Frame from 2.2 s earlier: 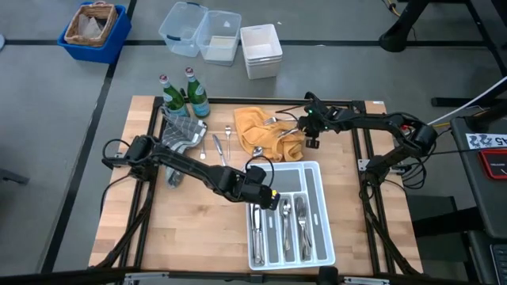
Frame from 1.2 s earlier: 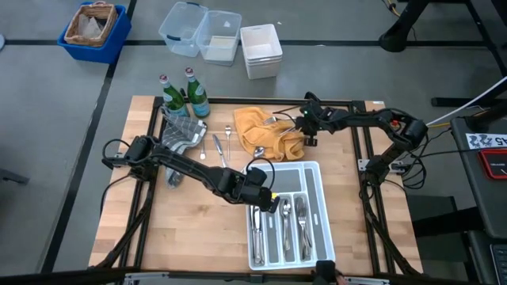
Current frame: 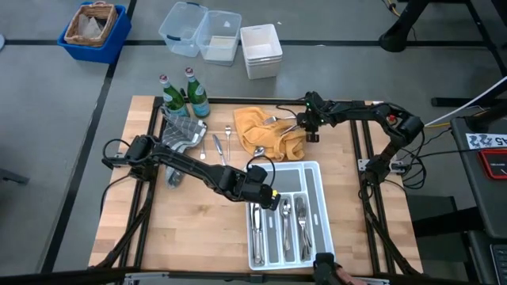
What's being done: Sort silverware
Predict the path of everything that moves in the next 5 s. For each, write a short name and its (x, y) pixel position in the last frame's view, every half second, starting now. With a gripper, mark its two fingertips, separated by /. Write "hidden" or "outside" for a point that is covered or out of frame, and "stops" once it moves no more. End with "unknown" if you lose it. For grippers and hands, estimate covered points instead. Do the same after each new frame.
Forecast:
silver spoon: (297, 127) (299, 127) (300, 125) (301, 124) (294, 136) (296, 176) (305, 221) (289, 224) stops
robot's left gripper: (266, 191)/(270, 193) (266, 191)/(270, 194) (266, 191)/(270, 194) (264, 188)/(269, 191) (249, 190)/(253, 193) (236, 208)/(240, 213) (235, 211)/(239, 214) (236, 211)/(239, 215) (235, 211)/(239, 215) (236, 210)/(240, 214) (235, 181)/(240, 183)
robot's right gripper: (304, 126)/(304, 122) (305, 130)/(305, 129) (310, 131)/(310, 131) (312, 125)/(312, 125) (298, 135)/(298, 135) (298, 183)/(298, 183) (294, 227)/(294, 227) (285, 235)/(285, 235) (286, 233)/(286, 233) (292, 229)/(288, 228) (297, 223)/(293, 221)

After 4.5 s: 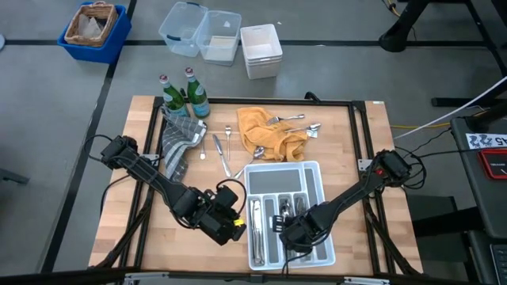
silver spoon: (250, 162) (250, 162) (250, 162) (250, 162) (250, 162) (250, 162) (250, 162) (250, 162) (246, 162) (245, 158) (251, 172)
robot's left gripper: (236, 210)/(240, 214) (235, 181)/(240, 183) (245, 151)/(249, 153) (249, 147)/(253, 151) (248, 154)/(251, 158) (252, 155)/(255, 158) (253, 155)/(256, 159) (251, 156)/(253, 159) (252, 157)/(252, 157) (250, 154)/(250, 154) (259, 179)/(259, 179)
robot's right gripper: (292, 229)/(288, 228) (297, 223)/(293, 221) (301, 207)/(298, 204) (293, 181)/(292, 177) (292, 156)/(292, 151) (309, 128)/(310, 124) (323, 109)/(325, 105) (330, 94)/(333, 91) (330, 94)/(333, 91) (330, 94)/(333, 91) (325, 101)/(328, 97)

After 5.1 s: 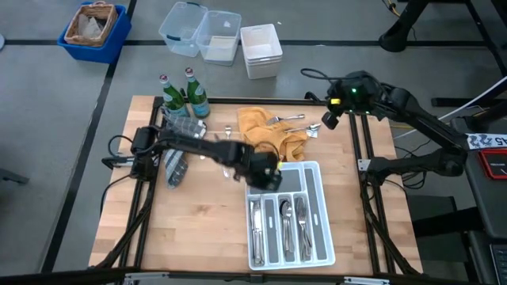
silver spoon: (253, 176) (283, 224) (286, 225) stops
robot's left gripper: (266, 189)/(266, 189) (291, 222)/(291, 222) (287, 220)/(288, 220) (287, 221)/(291, 221) (292, 215)/(295, 215) (294, 204)/(296, 205) (289, 204)/(291, 206) (284, 203)/(287, 205) (283, 203)/(286, 205) (283, 199)/(286, 201) (283, 199)/(285, 200)
robot's right gripper: (323, 102)/(326, 98) (314, 105)/(316, 102) (312, 108)/(314, 104) (310, 111)/(311, 107) (308, 117)/(309, 114) (307, 121)/(308, 118) (304, 126)/(304, 123) stops

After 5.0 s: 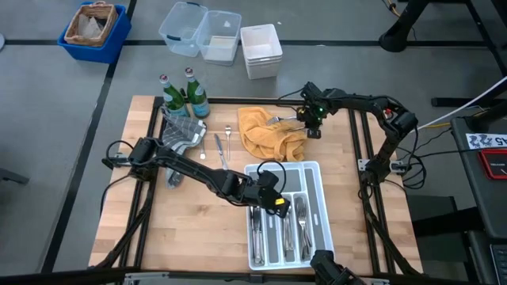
silver spoon: (303, 128) (303, 128) (303, 128) (303, 128) (304, 127) (307, 119) (309, 115) (307, 137) (312, 179) (312, 219) (302, 220)
robot's left gripper: (283, 199)/(285, 200) (283, 199)/(285, 201) (283, 199)/(285, 201) (283, 199)/(285, 201) (283, 199)/(285, 201) (280, 199)/(283, 201) (273, 196)/(276, 198) (246, 191)/(248, 193) (228, 188)/(231, 191) (232, 178)/(235, 180) (232, 177)/(236, 179)
robot's right gripper: (306, 128)/(306, 125) (306, 128)/(306, 125) (305, 128)/(305, 125) (306, 131)/(305, 128) (305, 130)/(305, 128) (308, 127)/(308, 126) (308, 112)/(308, 112) (300, 137)/(299, 136) (303, 186)/(302, 185) (305, 223)/(304, 222) (291, 233)/(290, 233)

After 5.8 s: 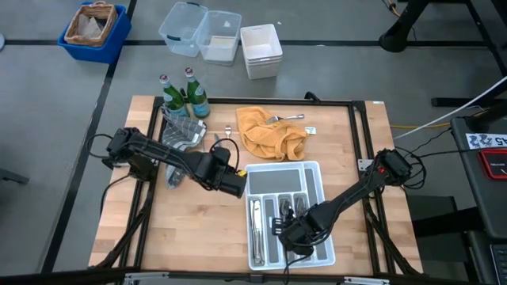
robot's left gripper: (224, 170)/(228, 171) (219, 166)/(223, 166) (215, 151)/(219, 152) (223, 155)/(226, 155) (220, 158)/(223, 158) (221, 157)/(224, 156) (220, 153)/(223, 152) (221, 154)/(224, 153) (218, 157)/(221, 156) (220, 157)/(221, 157) (222, 155)/(222, 155)
robot's right gripper: (290, 232)/(288, 232) (291, 225)/(285, 223) (299, 212)/(294, 207) (309, 161)/(306, 155) (306, 141)/(305, 134) (303, 147)/(302, 140) stops

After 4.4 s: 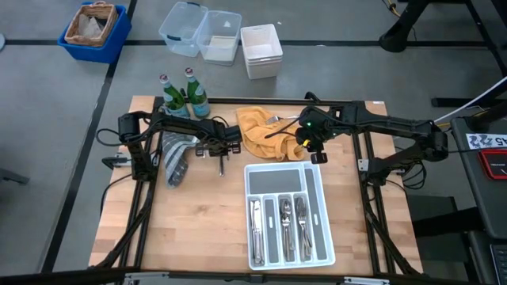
silver table knife: (221, 154) (222, 157) (222, 159) (223, 160) (223, 160) (223, 160) (223, 160) (222, 160) (218, 162) (219, 166) (221, 166)
robot's right gripper: (303, 147)/(302, 141) (303, 147)/(302, 141) (303, 147)/(302, 141) (303, 147)/(302, 141) (306, 150)/(304, 143) (312, 136)/(311, 130) (313, 144)/(312, 139) (314, 147)/(314, 142) stops

